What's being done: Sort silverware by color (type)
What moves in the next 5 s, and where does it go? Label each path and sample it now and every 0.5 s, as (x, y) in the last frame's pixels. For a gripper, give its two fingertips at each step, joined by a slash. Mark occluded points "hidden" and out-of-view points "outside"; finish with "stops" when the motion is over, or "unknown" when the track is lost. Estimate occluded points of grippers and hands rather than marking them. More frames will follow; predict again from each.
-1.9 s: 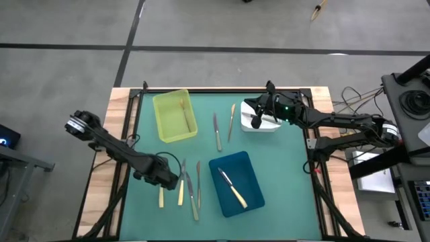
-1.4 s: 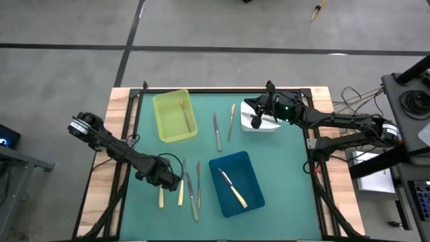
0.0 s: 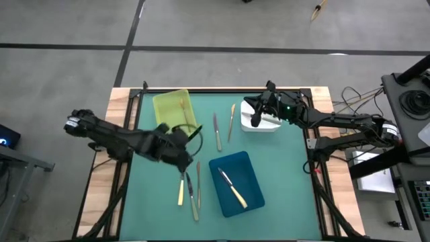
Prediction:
cream-handled knife: (184, 144) (213, 135) (216, 137) (218, 139) (221, 141) (224, 139) (225, 138) (226, 138) (227, 141) (227, 149) (229, 160)
robot's left gripper: (185, 141)/(185, 141) (215, 134)/(216, 134) (226, 150)/(226, 150) (225, 150)/(225, 150) (227, 141)/(227, 141) (228, 139)/(228, 140) (228, 139)/(228, 140) (228, 137)/(228, 140) (219, 127)/(217, 138) (197, 113)/(198, 124) (184, 106)/(187, 116)
robot's right gripper: (243, 98)/(243, 98) (239, 121)/(239, 121) (237, 135)/(237, 135) (236, 138)/(236, 138) (234, 143)/(233, 135) (222, 144)/(222, 132) (222, 141)/(222, 136) (222, 139)/(222, 137) (222, 136)/(223, 134) (217, 141)/(218, 139) (221, 164)/(223, 163)

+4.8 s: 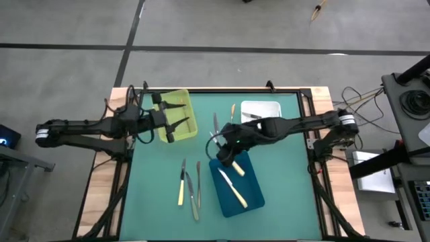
cream-handled knife: (227, 154) (232, 169) (236, 184) (240, 186) (243, 182) (245, 180) (245, 184) stops
robot's left gripper: (186, 106)/(189, 116) (181, 106)/(185, 116) (177, 104)/(180, 115) stops
robot's right gripper: (220, 153)/(221, 152) (228, 177)/(229, 176) (232, 186)/(234, 186) (234, 182)/(236, 181) (239, 176)/(241, 175) (242, 175)/(244, 174) (241, 175)/(244, 174) (236, 176)/(238, 174) (231, 177)/(231, 177) (231, 175)/(231, 175) (235, 170)/(236, 170)

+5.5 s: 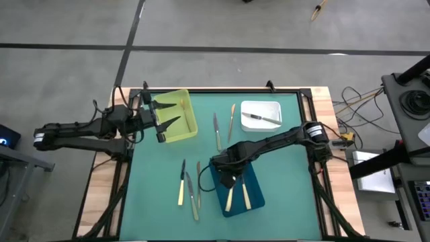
robot's right gripper: (236, 173)/(236, 173) (237, 179)/(237, 179) (231, 183)/(231, 182) (227, 185)/(227, 185) (227, 188)/(227, 188) (225, 189)/(225, 189) (227, 191)/(227, 191) (229, 191)/(229, 191) (227, 190)/(227, 190) (231, 192)/(231, 192) (231, 191)/(231, 191)

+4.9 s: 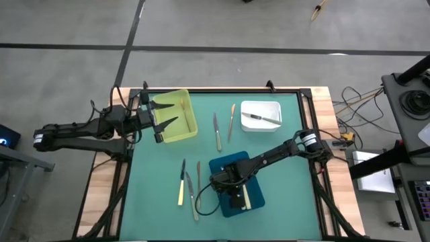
robot's right gripper: (231, 192)/(231, 191) (234, 189)/(234, 189) (235, 191)/(235, 191) (232, 192)/(232, 191) (233, 188)/(233, 188) (235, 192)/(235, 191) (233, 192)/(233, 191) (231, 185)/(231, 184) (229, 183)/(229, 182) (229, 180)/(229, 180) (224, 179)/(224, 179)

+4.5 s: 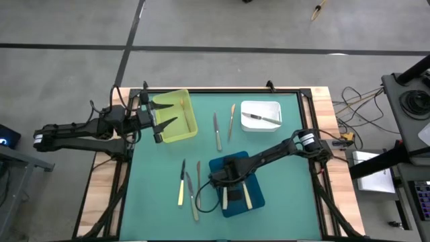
robot's left gripper: (174, 106)/(177, 116) (174, 106)/(177, 116) (174, 106)/(177, 116) (174, 106)/(177, 116) (174, 106)/(177, 116) (174, 106)/(177, 116) (174, 105)/(177, 116) (174, 105)/(177, 116) (174, 105)/(178, 116) (178, 108)/(181, 118) (188, 115)/(191, 123)
robot's right gripper: (229, 180)/(229, 180) (224, 179)/(224, 179) (225, 183)/(225, 183) (226, 181)/(226, 181) (225, 186)/(225, 186) (231, 180)/(231, 180) (228, 179)/(228, 178) (224, 177)/(224, 177) (225, 168)/(225, 167) (229, 142)/(229, 142) (238, 121)/(238, 120)

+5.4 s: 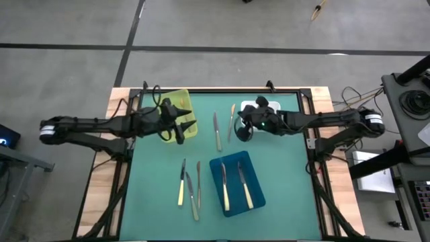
robot's left gripper: (192, 112)/(196, 120) (188, 98)/(193, 107) (180, 88)/(186, 96) (174, 88)/(180, 96) stops
robot's right gripper: (237, 113)/(238, 113) (222, 110)/(222, 110) (216, 114)/(216, 114) (215, 131)/(215, 131) (214, 131)/(215, 131) (216, 132)/(219, 131) (216, 134)/(220, 132) (217, 133)/(217, 132) (216, 131)/(217, 130) (215, 128)/(215, 128) (214, 128)/(217, 127)

